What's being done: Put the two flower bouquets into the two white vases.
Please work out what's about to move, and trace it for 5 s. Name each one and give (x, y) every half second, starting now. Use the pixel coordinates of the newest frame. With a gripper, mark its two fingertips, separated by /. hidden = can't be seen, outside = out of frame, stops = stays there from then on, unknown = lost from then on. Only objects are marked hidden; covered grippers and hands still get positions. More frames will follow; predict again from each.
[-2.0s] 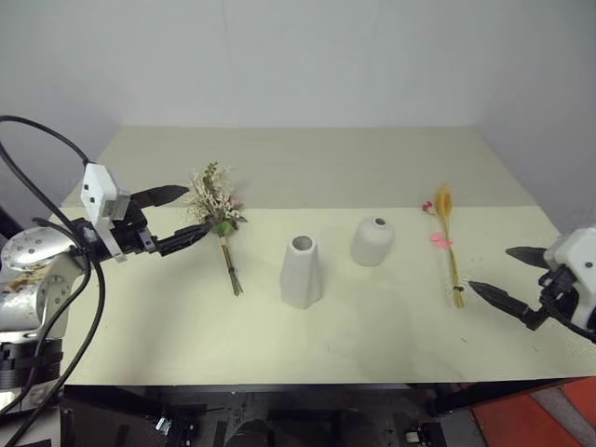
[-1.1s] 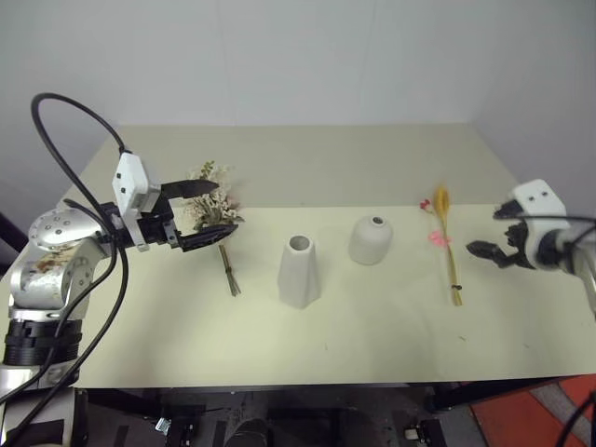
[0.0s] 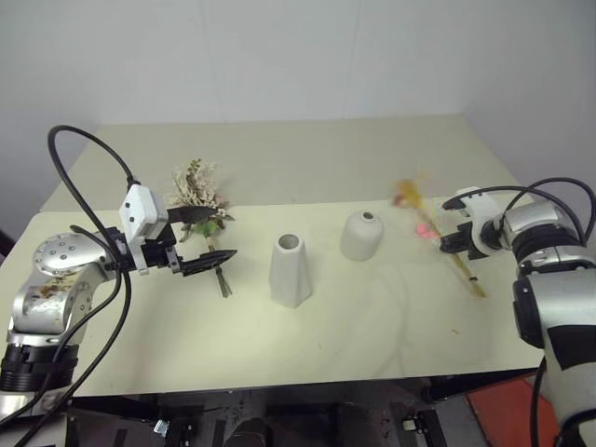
yellow wheat bouquet with pink flowers: (427, 224) (477, 70) (468, 56) (440, 71) (426, 80) (426, 78) (428, 75) (430, 73) (431, 79) (432, 85) (433, 91)
right gripper: (439, 246)/(445, 237) (458, 124)/(465, 126) (426, 102)/(433, 105) (401, 124)/(407, 127) (387, 141)/(394, 143) (387, 138)/(393, 141) (388, 136)/(394, 139) (389, 133)/(396, 136) (390, 138)/(396, 141) (390, 143)/(397, 146) (391, 148)/(398, 152)

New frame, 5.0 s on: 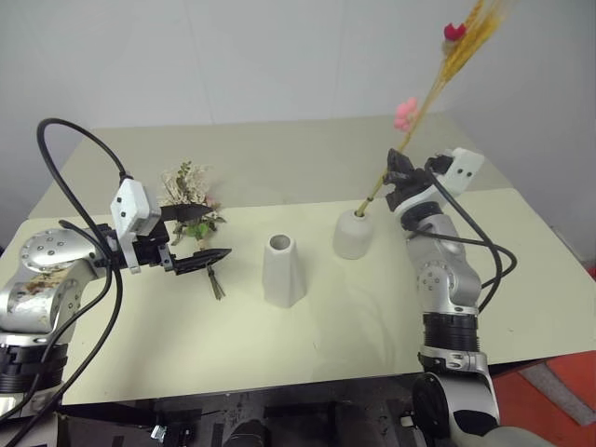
yellow wheat bouquet with pink flowers: (433, 91) (413, 91) (420, 90) (427, 87) (428, 75) (423, 77) (422, 86) (411, 94) (397, 106) (393, 120) (379, 138)
right gripper: (391, 148)/(398, 152) (375, 152)/(381, 154) (383, 151)/(389, 153) (389, 147)/(396, 150) (389, 138)/(396, 141) (384, 139)/(390, 142) (383, 148)/(389, 150) (376, 156)/(382, 158) (365, 167)/(374, 170) (358, 174)/(375, 175) (357, 189)/(391, 183)

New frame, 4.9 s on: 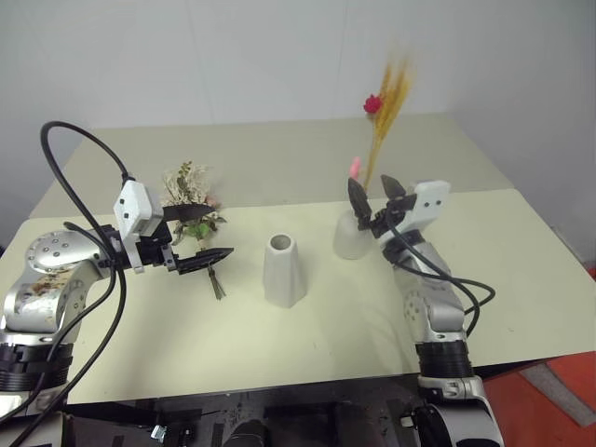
yellow wheat bouquet with pink flowers: (378, 138) (381, 138) (383, 142) (395, 141) (396, 141) (395, 144) (387, 142) stops
white dried flower bouquet with roses: (195, 217) (204, 215) (209, 216) (218, 214) (209, 157) (268, 58) (312, 84) (317, 99) (316, 113) (307, 121) (302, 128)
left gripper: (215, 209)/(234, 249) (192, 210)/(226, 226) (194, 237)/(229, 241) (217, 234)/(226, 234) (212, 195)/(222, 193) (284, 91)/(290, 94) (320, 129)/(325, 134) (323, 147)/(327, 152) (319, 165)/(324, 173) (306, 183)/(310, 206) (277, 205)/(281, 237)
right gripper: (349, 178)/(382, 175) (390, 232)/(426, 212) (391, 250)/(420, 212) (401, 253)/(433, 219) (407, 254)/(441, 223) (413, 262)/(449, 229) (417, 268)/(457, 239) (420, 264)/(461, 236) (421, 262)/(462, 234) (418, 263)/(459, 235) (418, 266)/(458, 240)

